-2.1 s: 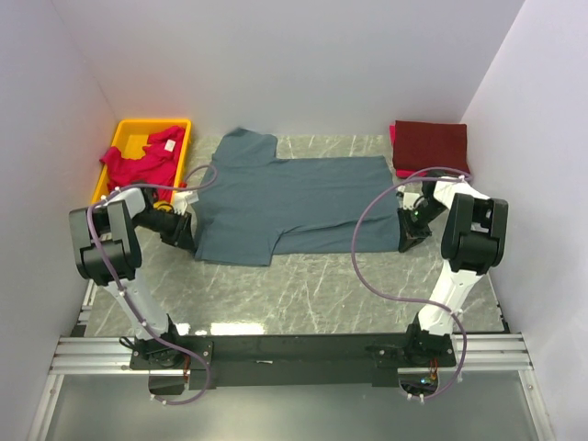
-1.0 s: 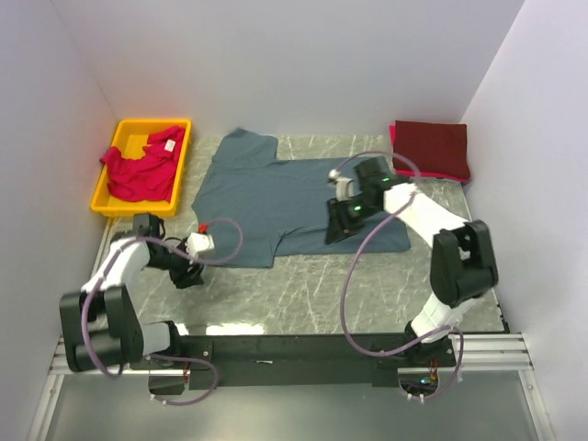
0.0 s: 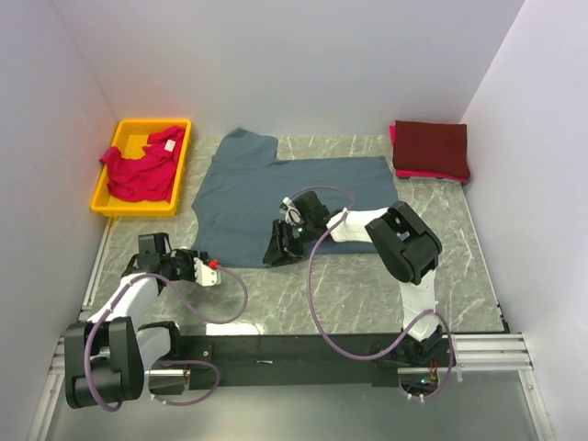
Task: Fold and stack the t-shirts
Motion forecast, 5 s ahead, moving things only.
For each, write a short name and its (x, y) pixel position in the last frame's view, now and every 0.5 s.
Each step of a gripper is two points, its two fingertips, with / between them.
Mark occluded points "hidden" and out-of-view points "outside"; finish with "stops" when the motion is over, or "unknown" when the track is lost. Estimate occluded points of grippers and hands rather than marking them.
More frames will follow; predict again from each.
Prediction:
robot's left gripper: (207, 254)/(207, 261) (209, 262)/(209, 264) (206, 249)/(206, 249) (207, 249)/(207, 261) (210, 251)/(210, 259) (208, 231)/(208, 231) (207, 206)/(207, 206) (212, 194)/(212, 194) (215, 187)/(215, 187) (199, 170)/(207, 179) (202, 211)/(211, 217)
robot's right gripper: (264, 262)/(273, 265) (267, 268)/(267, 268) (263, 260)/(263, 260) (264, 241)/(264, 241) (264, 240)/(264, 240) (266, 224)/(266, 224) (268, 212)/(268, 212) (271, 206)/(271, 206) (273, 204)/(273, 204) (305, 183)/(311, 188) (367, 228)/(374, 228)

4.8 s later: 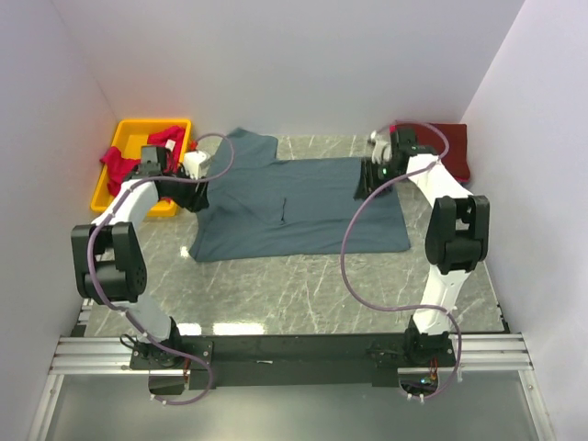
blue-grey t-shirt: (291, 202) (291, 202) (293, 212) (292, 215) stops
robot's left gripper: (198, 198)/(209, 205) (202, 232)/(210, 236) (198, 240)/(205, 245) (190, 190)/(211, 203) (199, 144)/(223, 151) (200, 143)/(224, 148) (201, 150)/(224, 155) (203, 155)/(226, 158) (207, 153)/(226, 154) (222, 153)/(238, 156) (232, 153)/(232, 153)
robot's right gripper: (354, 199)/(361, 199) (380, 239)/(385, 237) (385, 254)/(391, 252) (386, 207)/(399, 204) (382, 171)/(392, 171) (379, 170)/(386, 171) (380, 169)/(389, 171) (382, 169)/(388, 171) (383, 170)/(383, 170) stops

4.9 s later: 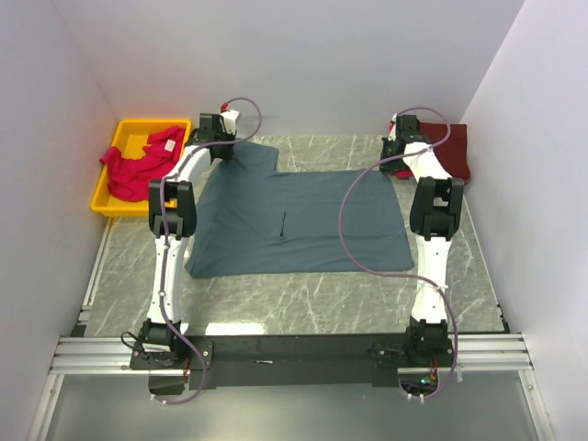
blue-grey t-shirt: (292, 217) (292, 217) (293, 215) (294, 216) (295, 222) (297, 229) (298, 232) stops
robot's left gripper: (232, 153)/(232, 153) (226, 151)/(226, 151) (221, 136)/(221, 136) (212, 151)/(212, 151) (206, 168)/(206, 168) (205, 182)/(205, 182) (205, 199)/(205, 199) (206, 211)/(206, 211) (205, 219)/(205, 219) (211, 231)/(211, 231) (210, 236)/(210, 236)
robot's right gripper: (380, 170)/(380, 170) (381, 171)/(381, 171) (385, 159)/(385, 159) (391, 170)/(391, 170) (393, 176)/(393, 176) (394, 188)/(394, 188) (394, 197)/(394, 197) (395, 196)/(395, 196) (395, 197)/(395, 197) stops

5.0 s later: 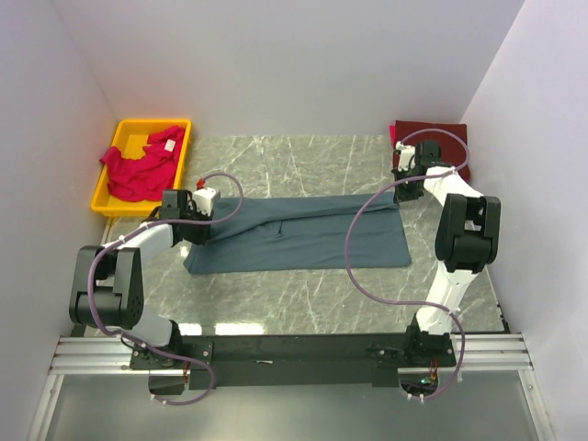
robot's left gripper: (210, 236)/(210, 236) (210, 237)/(210, 237) (208, 240)/(215, 245) (204, 216)/(214, 221) (202, 219)/(211, 222) (207, 216)/(215, 219) (209, 218)/(216, 221) (220, 229)/(220, 229) (222, 242)/(229, 247) (204, 225)/(213, 231) (199, 235)/(210, 241)
robot's right gripper: (396, 201)/(396, 201) (396, 201)/(396, 201) (396, 204)/(404, 202) (380, 199)/(385, 197) (345, 202)/(350, 201) (345, 207)/(349, 205) (352, 210)/(356, 209) (358, 209)/(362, 208) (358, 211)/(362, 210) (335, 208)/(340, 207) (267, 205)/(274, 204)

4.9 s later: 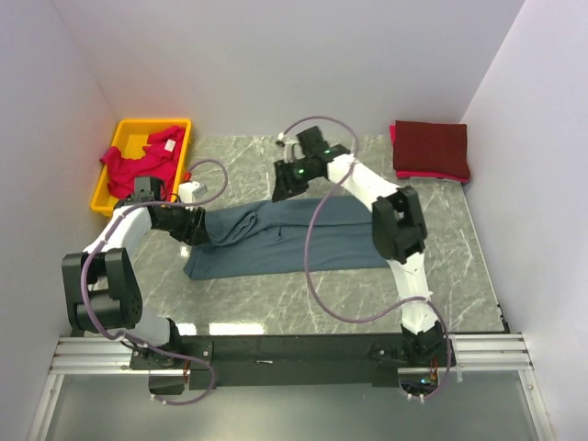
robot's left gripper: (199, 234)/(210, 240) (201, 238)/(211, 243) (205, 238)/(212, 243) (208, 242)/(208, 242) (208, 255)/(208, 255) (207, 260)/(207, 260) (206, 256)/(211, 263) (194, 211)/(201, 215) (194, 214)/(204, 216) (200, 213)/(200, 213) (191, 202)/(199, 203)
robot's right gripper: (272, 201)/(279, 200) (249, 214)/(256, 213) (250, 221)/(255, 220) (258, 228)/(258, 228) (266, 241)/(266, 241) (268, 255)/(268, 255) (270, 263)/(273, 262) (274, 251)/(281, 248) (293, 239)/(298, 237) (308, 229)/(313, 227) (307, 229)/(312, 227)

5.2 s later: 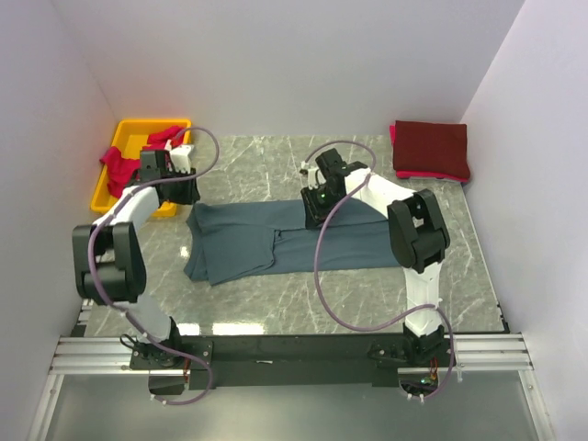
robot's left gripper: (194, 196)/(200, 197) (208, 218)/(209, 218) (196, 212)/(209, 219) (203, 274)/(204, 286) (210, 270)/(209, 278) (208, 272)/(208, 272) (209, 265)/(208, 270) (209, 274)/(208, 280) (208, 275)/(208, 275) (214, 239)/(214, 239) (218, 214)/(220, 224)
robot's right gripper: (307, 227)/(312, 225) (325, 215)/(330, 214) (325, 209)/(333, 208) (343, 218)/(351, 216) (348, 224)/(356, 223) (351, 226)/(359, 225) (352, 226)/(359, 225) (352, 229)/(359, 229) stops

